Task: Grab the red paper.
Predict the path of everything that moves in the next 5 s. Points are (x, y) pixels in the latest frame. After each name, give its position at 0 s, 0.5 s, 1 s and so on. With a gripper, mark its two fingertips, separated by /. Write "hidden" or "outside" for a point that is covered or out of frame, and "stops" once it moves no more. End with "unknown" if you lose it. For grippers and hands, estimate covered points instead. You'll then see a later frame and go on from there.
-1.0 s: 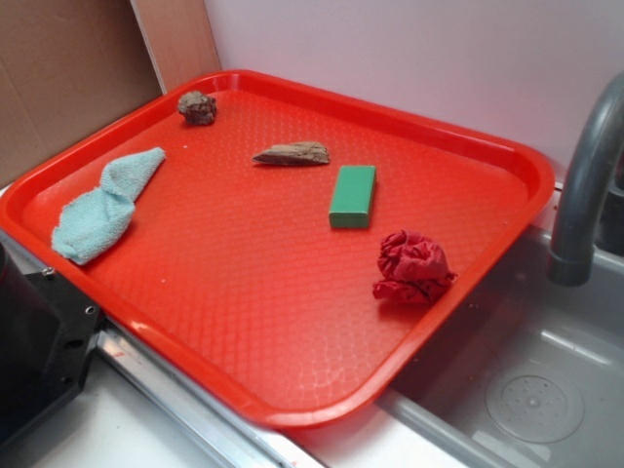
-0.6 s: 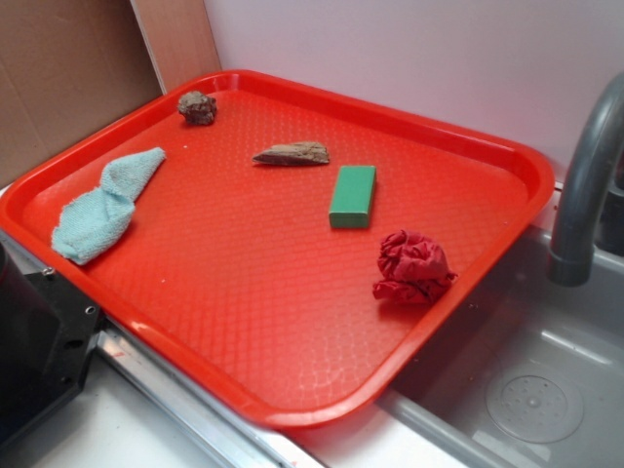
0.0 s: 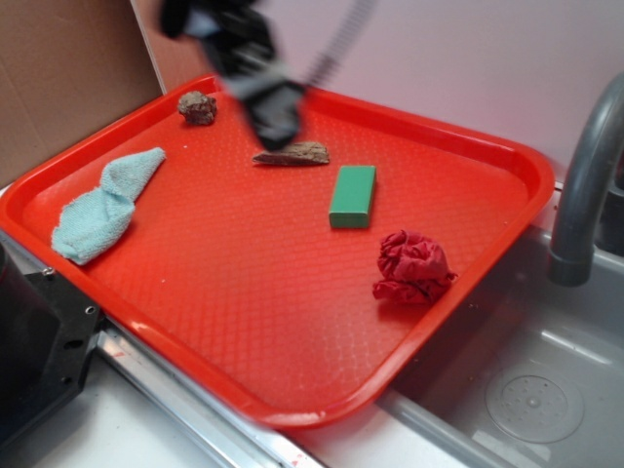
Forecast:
crumpled red paper: (413, 268) (414, 270) (416, 267) (416, 267) (416, 267) (416, 267) (416, 267) (416, 267) (416, 268) (412, 271) (401, 277)
robot's right gripper: (259, 102)/(289, 152) (392, 184)/(411, 241) (376, 143)/(384, 188) (413, 146)/(417, 190) (466, 182)/(466, 230) (490, 206)/(487, 283) (490, 208)/(487, 286) (378, 193)/(374, 269) (415, 220)/(412, 292) (431, 257)/(427, 323) (380, 236)/(381, 279)

